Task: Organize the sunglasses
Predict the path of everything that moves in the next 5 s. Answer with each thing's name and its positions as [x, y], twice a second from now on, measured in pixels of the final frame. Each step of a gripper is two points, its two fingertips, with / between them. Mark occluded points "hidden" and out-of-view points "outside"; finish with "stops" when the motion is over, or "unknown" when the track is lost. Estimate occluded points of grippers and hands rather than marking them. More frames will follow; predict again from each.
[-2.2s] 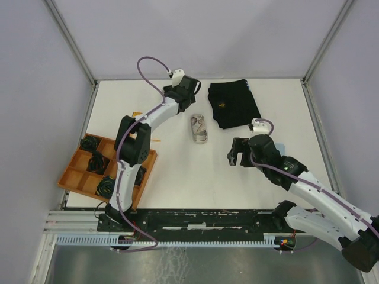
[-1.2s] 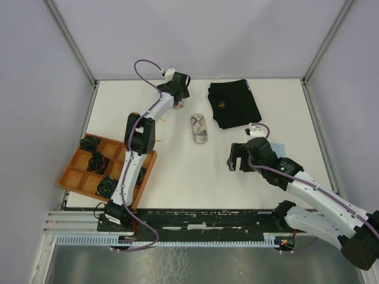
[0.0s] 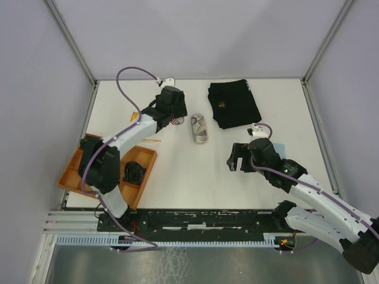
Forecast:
flag-print glasses case: [178, 111] [195, 158] [196, 179] [198, 181] [198, 181] [198, 181] [198, 180] [199, 175] [201, 164] [201, 151] [202, 149]
robot's left gripper: [171, 111]/[184, 109] [189, 159]/[201, 163] [190, 177]/[202, 183] [189, 174]/[206, 182] [191, 169]/[208, 177] [189, 173]/[204, 180] [190, 174]/[204, 181] [193, 173]/[205, 179] [193, 157]/[205, 161] [196, 146]/[205, 151] [198, 146]/[206, 151]
robot's right gripper: [228, 162]/[246, 161] [232, 160]/[250, 160] [233, 162]/[251, 162] [234, 163]/[252, 164] [234, 164]/[252, 165] [234, 165]/[252, 165] [234, 165]/[252, 165] [235, 164]/[253, 165] [231, 157]/[246, 157] [213, 156]/[221, 149] [210, 151]/[216, 141]

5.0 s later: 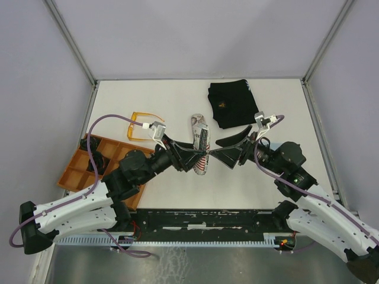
robot's right gripper: [210, 151]/[216, 141] [208, 149]/[214, 141] [210, 149]/[217, 142] [211, 149]/[221, 142] [214, 149]/[226, 145] [221, 148]/[234, 143] [212, 145]/[220, 138] [213, 145]/[220, 136] [208, 145]/[215, 138] stops

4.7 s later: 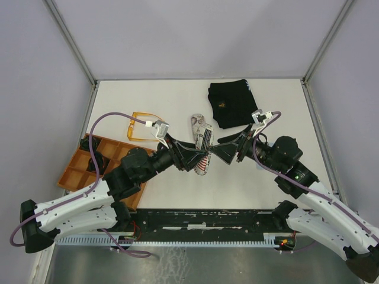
flag-print glasses case: [204, 150] [202, 150] [201, 150] [201, 150] [202, 154] [201, 169] [192, 205] [189, 217] stops
robot's left gripper: [200, 146]/[208, 152] [198, 147]/[207, 152] [197, 146]/[206, 151] [196, 147]/[205, 151] [194, 145]/[203, 149] [201, 145]/[201, 145] [194, 145]/[194, 145] [182, 161]/[190, 162] [170, 170]/[183, 170] [165, 170]/[179, 169] [165, 171]/[178, 170]
robot's right gripper: [210, 147]/[218, 139] [208, 147]/[218, 141] [208, 146]/[218, 141] [209, 149]/[219, 144] [208, 149]/[219, 145] [209, 155]/[222, 153] [214, 158]/[228, 156] [219, 169]/[234, 167] [203, 208]/[215, 192] [191, 236]/[197, 214] [188, 236]/[195, 215]

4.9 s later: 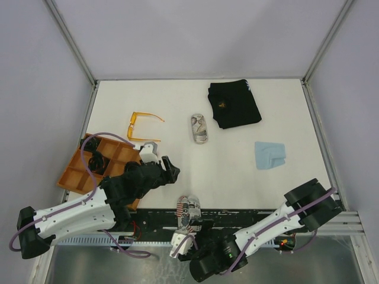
flag-print glasses case: [189, 217] [189, 210] [189, 196] [191, 194] [192, 195] [191, 194] [191, 192] [192, 187] [189, 182] [192, 172] [199, 162]
robot's left gripper: [165, 170]/[178, 169] [164, 171]/[178, 170] [165, 170]/[178, 169] [164, 170]/[177, 169] [167, 170]/[180, 169] [170, 172]/[182, 171] [173, 174]/[184, 173] [173, 173]/[183, 173] [172, 170]/[182, 169] [163, 155]/[174, 154] [162, 161]/[173, 160]
robot's right gripper: [187, 237]/[194, 216] [191, 225]/[199, 208] [195, 199]/[201, 191] [197, 199]/[207, 186] [203, 211]/[212, 195] [197, 206]/[208, 192] [195, 202]/[206, 188] [193, 192]/[200, 183] [193, 181]/[195, 179] [199, 167]/[200, 166] [210, 169]/[212, 169]

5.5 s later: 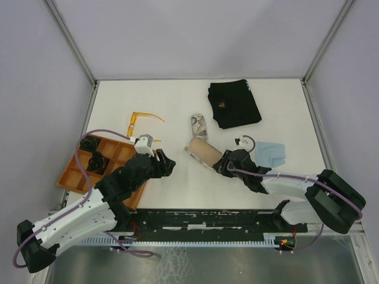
light blue cleaning cloth: [270, 155] [270, 155] [270, 155] [270, 155] [270, 155] [270, 155] [270, 155] [265, 160] [246, 176] [228, 186] [225, 188]
robot's left gripper: [163, 163]/[174, 162] [164, 164]/[175, 163] [165, 164]/[177, 163] [163, 154]/[175, 153] [164, 159]/[175, 159] [170, 164]/[180, 164] [170, 164]/[180, 164] [170, 163]/[179, 163] [169, 164]/[179, 164] stops
robot's right gripper: [214, 166]/[218, 167] [217, 163]/[224, 164] [218, 159]/[226, 160] [236, 152]/[246, 154] [258, 164]/[266, 166] [257, 164]/[264, 166] [258, 164]/[260, 165] [255, 169]/[255, 169] [236, 186]/[236, 186] [209, 196]/[211, 195] [207, 179]/[212, 178]

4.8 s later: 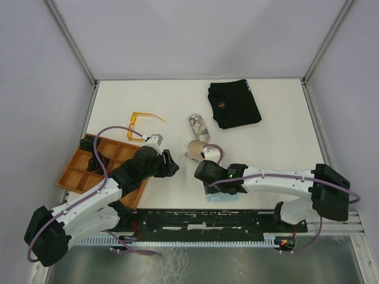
robot's left gripper: [168, 167]/[178, 167] [170, 167]/[180, 167] [177, 166]/[185, 165] [181, 162]/[189, 162] [179, 158]/[187, 158] [175, 154]/[183, 154] [196, 167]/[204, 170] [203, 167]/[210, 169] stops
robot's right gripper: [206, 187]/[213, 185] [209, 173]/[212, 172] [209, 166]/[213, 166] [210, 163]/[213, 162] [207, 160]/[211, 160] [211, 158]/[217, 157] [239, 173]/[247, 173] [242, 181]/[249, 181] [241, 182]/[246, 182] stops

